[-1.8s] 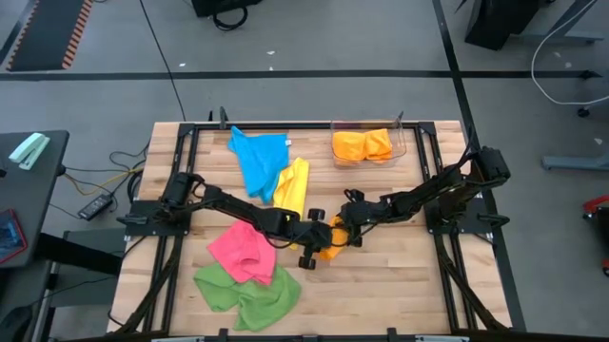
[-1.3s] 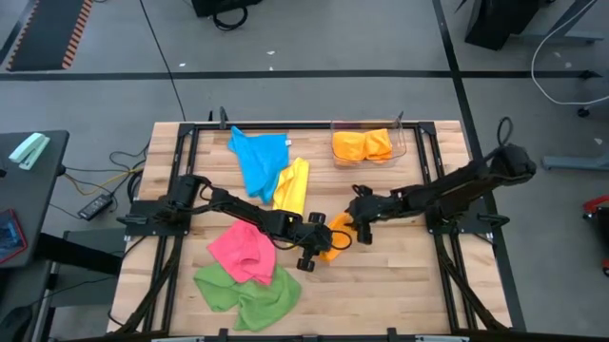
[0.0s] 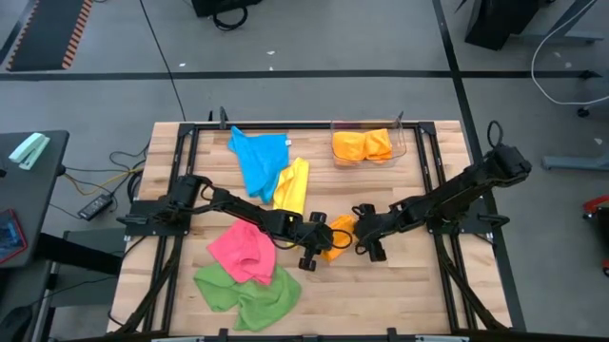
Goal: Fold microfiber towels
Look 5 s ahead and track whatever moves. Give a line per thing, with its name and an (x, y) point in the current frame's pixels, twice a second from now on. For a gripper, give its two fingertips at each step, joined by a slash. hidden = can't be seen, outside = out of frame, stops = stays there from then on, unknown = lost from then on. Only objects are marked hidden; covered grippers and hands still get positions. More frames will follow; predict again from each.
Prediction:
orange microfiber towel: (338, 237) (340, 237) (340, 237) (340, 237) (339, 236) (337, 236) (337, 233) (339, 228) (340, 223) (344, 237) (349, 250)
robot's left gripper: (326, 247)/(325, 248) (325, 247)/(325, 248) (325, 247)/(325, 248) (325, 247)/(325, 248) (325, 246)/(325, 248) (326, 246)/(326, 248) (327, 243)/(327, 245) (318, 241)/(318, 243) (326, 222)/(327, 227) (334, 213)/(336, 232) (343, 228)/(340, 249)
robot's right gripper: (356, 246)/(354, 233) (354, 241)/(352, 227) (358, 235)/(357, 221) (352, 230)/(353, 217) (350, 223)/(354, 211) (346, 223)/(352, 211) (349, 221)/(350, 219) (352, 215)/(352, 214) (349, 208)/(349, 207) (351, 219)/(351, 218) (355, 238)/(355, 237)

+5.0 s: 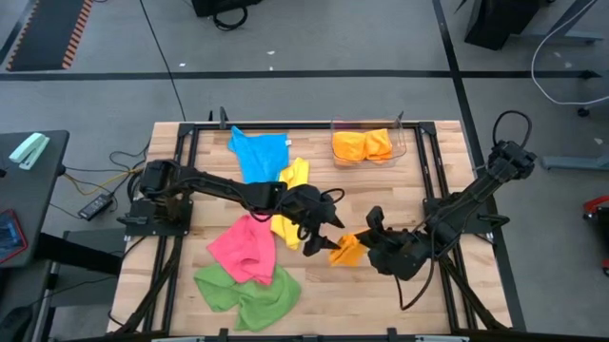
orange microfiber towel: (349, 250) (346, 243) (345, 231) (345, 236) (349, 231) (352, 226) (350, 219) (348, 212) (351, 200) (352, 196) (346, 222)
robot's left gripper: (343, 228)/(340, 249) (347, 238)/(342, 257) (347, 225)/(347, 242) (346, 233)/(346, 234) (346, 236)/(346, 237) (351, 225)/(351, 227) (350, 218)/(350, 219) (348, 208)/(348, 209) (346, 204)/(345, 214) (338, 201)/(338, 213) (331, 217)/(330, 228)
robot's right gripper: (355, 238)/(355, 237) (354, 223)/(354, 222) (354, 222)/(354, 221) (355, 226)/(355, 225) (370, 228)/(370, 215) (372, 229)/(374, 208) (361, 226)/(360, 200) (357, 219)/(356, 203) (360, 208)/(359, 207) (363, 190)/(363, 189) (361, 230)/(361, 229)

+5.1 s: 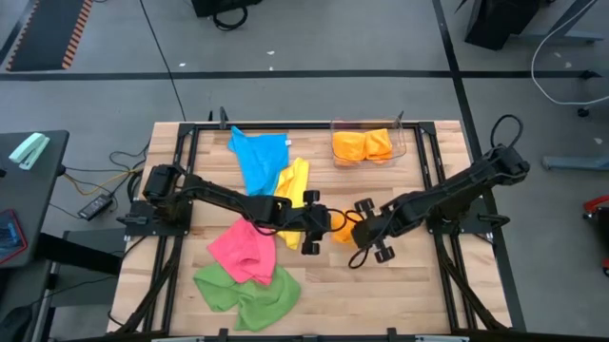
orange microfiber towel: (344, 228) (344, 236) (344, 243) (340, 247) (349, 258) (355, 266) (353, 269) (350, 263) (350, 260) (343, 255) (340, 253)
robot's left gripper: (331, 217)/(330, 229) (343, 231)/(345, 240) (342, 244)/(343, 251) (340, 255)/(339, 260) (328, 247)/(328, 249) (338, 247)/(338, 248) (341, 254)/(341, 255) (341, 256)/(341, 257) (342, 258)/(342, 258) stops
robot's right gripper: (362, 237)/(361, 236) (360, 243)/(360, 242) (359, 248)/(359, 247) (351, 249)/(350, 248) (362, 265)/(361, 264) (374, 274)/(374, 273) (360, 270)/(359, 269) (357, 264)/(354, 254) (358, 258)/(354, 246) (345, 251)/(342, 238) (346, 248)/(344, 236)

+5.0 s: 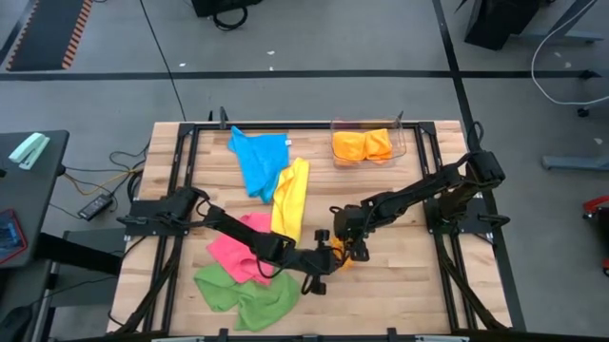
robot's left gripper: (344, 261)/(343, 263) (338, 247)/(338, 250) (334, 248)/(334, 250) (333, 251)/(333, 252) (333, 251)/(333, 253) (333, 252)/(334, 253) (330, 255)/(330, 257) (332, 237)/(334, 246) (338, 230)/(340, 248) (340, 234)/(341, 246) (335, 239)/(335, 241)
robot's right gripper: (346, 248)/(344, 236) (347, 251)/(345, 238) (344, 260)/(338, 247) (356, 250)/(355, 237) (346, 257)/(346, 245) (343, 261)/(343, 248) (339, 253)/(339, 248) (343, 249)/(343, 247) (341, 241)/(341, 239) (345, 240)/(345, 239) (346, 240)/(345, 234)

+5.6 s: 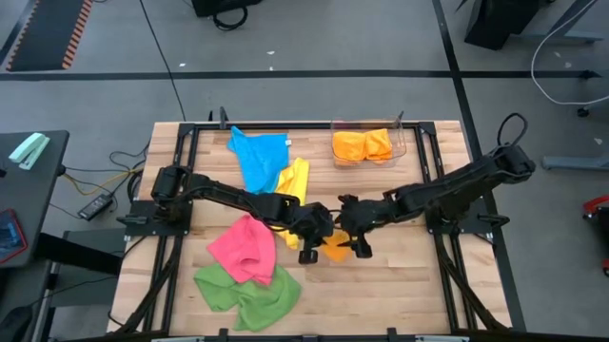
orange microfiber towel: (336, 245) (341, 202) (340, 217) (344, 253) (342, 256) (340, 259) stops
robot's left gripper: (327, 242)/(326, 245) (324, 204)/(324, 207) (330, 213)/(329, 215) (328, 257)/(326, 263) (327, 277)/(321, 296) (322, 261)/(314, 274) (322, 256)/(315, 264) (324, 252)/(318, 258) (326, 254)/(323, 257) (325, 252)/(323, 253) (328, 261)/(328, 261)
robot's right gripper: (338, 246)/(333, 225) (356, 214)/(357, 193) (363, 212)/(366, 192) (359, 231)/(360, 210) (351, 250)/(351, 230) (349, 257)/(348, 235) (348, 257)/(348, 236) stops

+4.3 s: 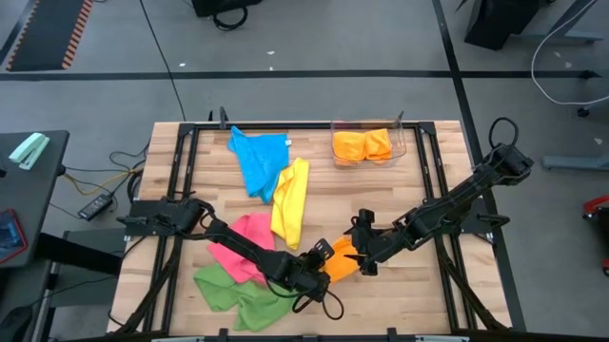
orange microfiber towel: (338, 261) (338, 262) (337, 263) (336, 271) (334, 273) (335, 274) (338, 278) (340, 284) (338, 284) stops
robot's left gripper: (324, 255)/(324, 255) (326, 254)/(323, 255) (333, 272)/(332, 273) (329, 285)/(328, 286) (325, 287)/(324, 288) (324, 287)/(323, 288) (321, 294)/(320, 295) (322, 301)/(322, 302) (314, 292)/(313, 293) (309, 275)/(306, 286) (310, 272)/(309, 282)
robot's right gripper: (345, 256)/(344, 234) (344, 256)/(343, 235) (344, 256)/(343, 234) (346, 274)/(340, 252) (351, 283)/(343, 265) (351, 281)/(347, 269) (357, 288)/(356, 288) (358, 291)/(358, 290) (348, 281)/(348, 280) (349, 282)/(349, 281) (344, 276)/(343, 275)

